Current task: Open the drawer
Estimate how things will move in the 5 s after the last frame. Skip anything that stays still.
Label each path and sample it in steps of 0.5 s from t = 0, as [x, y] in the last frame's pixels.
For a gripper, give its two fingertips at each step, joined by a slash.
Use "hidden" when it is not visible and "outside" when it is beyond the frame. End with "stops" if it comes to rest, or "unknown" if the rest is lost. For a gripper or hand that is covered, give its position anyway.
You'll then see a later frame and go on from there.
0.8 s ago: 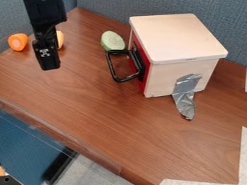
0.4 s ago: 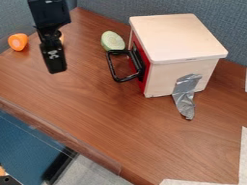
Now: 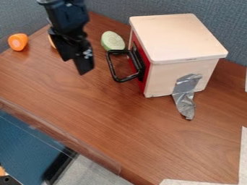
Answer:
wooden drawer with red front and black handle: [164, 61] [164, 61] [164, 61] [164, 61] [164, 61] [164, 61] [164, 61] [148, 61] [135, 62] [127, 62] [118, 63]
black robot gripper: [66, 60]/[83, 73] [84, 72]/[112, 80] [100, 71]/[129, 76] [105, 64]/[133, 68] [97, 59]/[125, 61] [93, 65]/[121, 67] [101, 72]/[115, 73] [86, 72]/[97, 74] [73, 72]/[83, 74] [65, 71]/[74, 72] [56, 70]/[66, 71]

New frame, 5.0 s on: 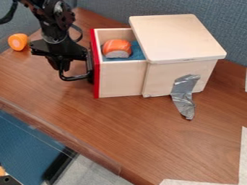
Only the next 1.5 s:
wooden drawer with red front and black handle: [118, 63] [114, 63] [113, 64] [112, 64]
black robot gripper: [56, 70]/[66, 71] [52, 71]/[61, 72] [49, 73]/[60, 74] [43, 66]/[65, 70]

